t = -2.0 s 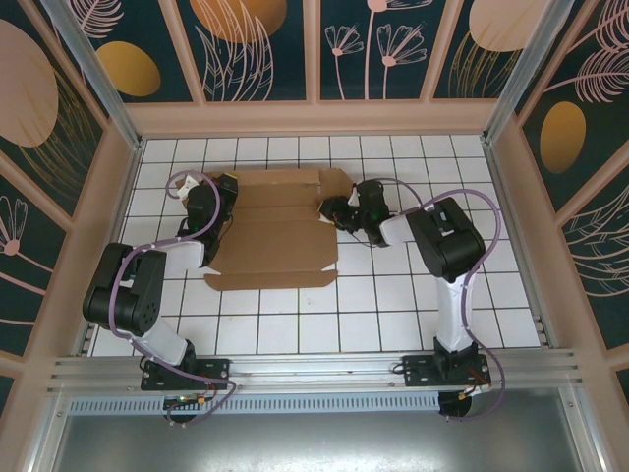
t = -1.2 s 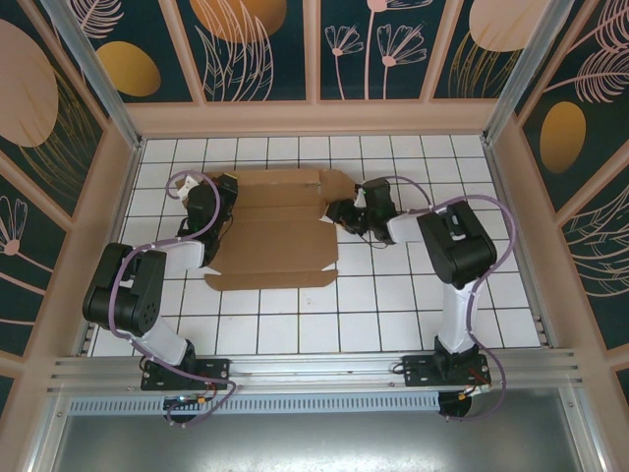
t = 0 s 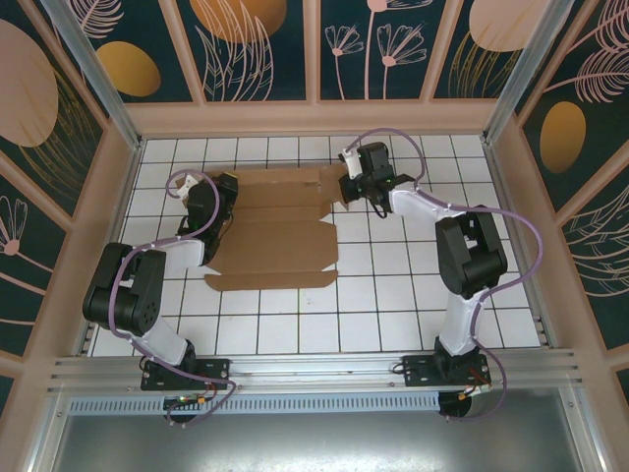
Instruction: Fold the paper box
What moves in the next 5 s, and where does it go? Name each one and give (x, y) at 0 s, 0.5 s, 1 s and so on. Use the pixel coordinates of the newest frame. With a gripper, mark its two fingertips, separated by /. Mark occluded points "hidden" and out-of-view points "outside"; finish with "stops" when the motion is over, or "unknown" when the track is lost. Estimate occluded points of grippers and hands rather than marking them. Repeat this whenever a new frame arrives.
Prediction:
robot's right gripper: (344, 183)/(345, 183) (326, 183)/(332, 184) (333, 179)/(349, 183) (369, 155)/(381, 152) (335, 193)/(343, 183) (334, 196)/(342, 184) (329, 194)/(336, 177) (328, 199)/(334, 181) (325, 207)/(333, 187) (319, 213)/(328, 193) (313, 209)/(325, 191)

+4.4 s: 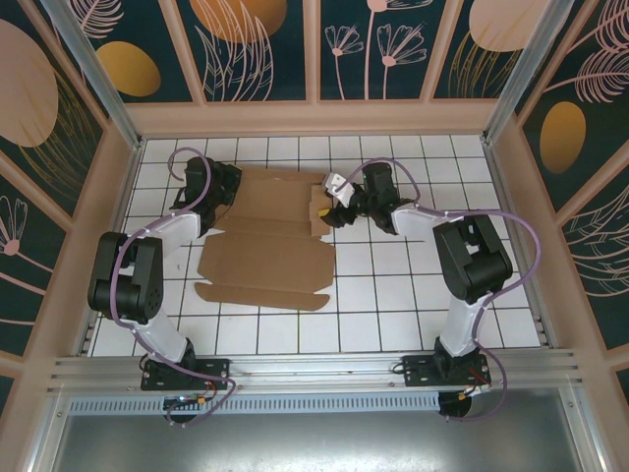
brown cardboard box: (268, 237) (268, 232) (268, 228) (270, 228) (272, 226) (275, 220) (276, 215) (279, 215) (282, 217) (289, 224) (295, 233)
robot's left gripper: (238, 172)/(238, 172) (238, 174)/(238, 173) (234, 176)/(234, 176) (233, 180)/(233, 179) (237, 179)/(237, 178) (237, 174)/(237, 174) (239, 175)/(239, 175) (242, 176)/(242, 176) (242, 177)/(242, 177) (248, 194)/(250, 178) (252, 203)/(254, 189)
robot's right gripper: (320, 212)/(328, 192) (315, 210)/(325, 191) (311, 207)/(325, 192) (325, 212)/(339, 199) (318, 202)/(335, 188) (323, 187)/(330, 182) (326, 178)/(331, 175) (328, 174)/(331, 173) (328, 174)/(330, 173) (331, 180)/(333, 180) (330, 183)/(331, 182)

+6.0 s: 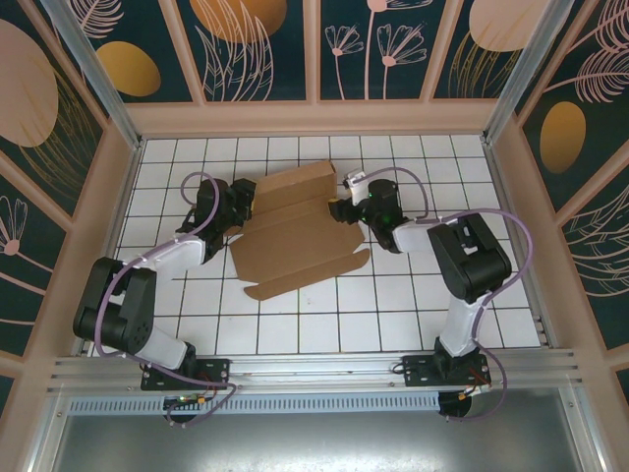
brown cardboard box: (294, 231) (296, 229) (297, 227) (298, 224) (300, 221) (301, 225) (302, 234) (301, 247) (301, 261) (302, 258) (302, 254)
robot's left gripper: (253, 197)/(254, 186) (254, 194)/(256, 182) (255, 193)/(256, 181) (256, 191)/(258, 180) (257, 191)/(259, 179) (260, 188)/(262, 177) (259, 196)/(260, 185) (266, 223)/(269, 211) (265, 225)/(268, 214) (259, 230)/(267, 215) (215, 230)/(232, 220)
robot's right gripper: (332, 200)/(348, 191) (328, 183)/(337, 178) (331, 186)/(338, 182) (330, 181)/(336, 178) (338, 192)/(350, 183) (335, 173)/(338, 171) (339, 185)/(340, 184) (347, 215)/(348, 215) (345, 215)/(347, 215) (350, 216)/(353, 216) (361, 218)/(363, 218)

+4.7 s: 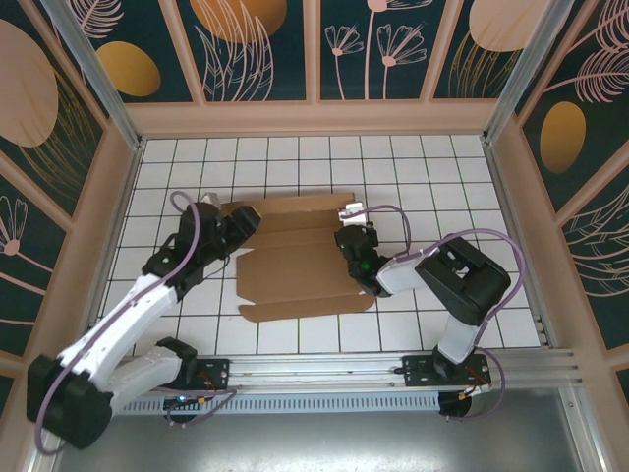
robot's left gripper: (243, 227)/(256, 214) (211, 229)/(229, 220) (206, 221)/(227, 213) (205, 220)/(225, 212) (233, 225)/(253, 219) (238, 219)/(257, 213) (242, 214)/(261, 208) (253, 209)/(267, 204) (268, 207)/(274, 203) (274, 206)/(276, 204) (275, 205)/(276, 204)
robot's right gripper: (354, 216)/(357, 215) (360, 218)/(362, 218) (354, 235)/(371, 231) (355, 222)/(367, 220) (363, 219)/(365, 219) stops

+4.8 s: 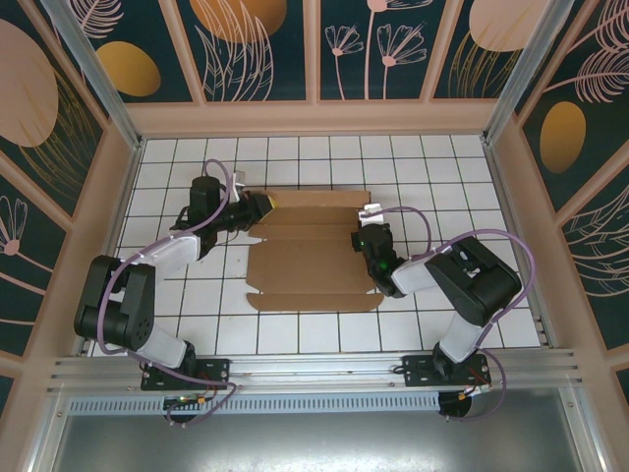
robot's left gripper: (275, 205)/(276, 204) (275, 205)/(276, 204) (241, 213)/(253, 207) (237, 234)/(242, 231) (237, 239)/(249, 232) (240, 237)/(253, 229) (265, 226)/(272, 219) (275, 224)/(281, 218) (278, 225)/(284, 219) (257, 229)/(265, 221) (207, 212)/(228, 208)

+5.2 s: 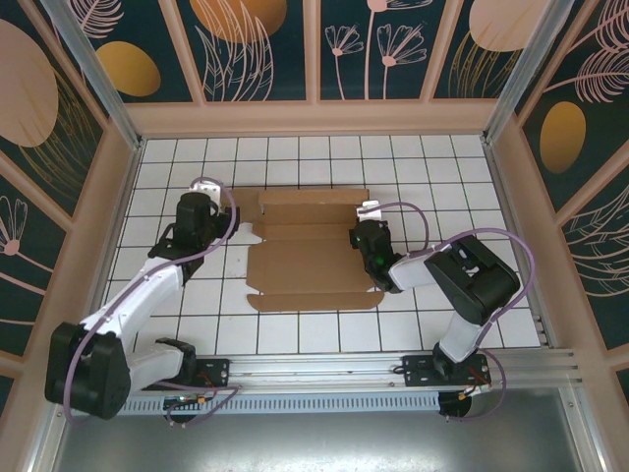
robot's left gripper: (207, 206)/(231, 208) (210, 198)/(234, 205) (231, 197)/(231, 197) (237, 198)/(238, 198) (236, 199)/(245, 194) (190, 184)/(216, 182) (218, 169)/(239, 179) (213, 182)/(232, 187) (207, 170)/(228, 172) (209, 185)/(225, 181) (221, 211)/(233, 205)

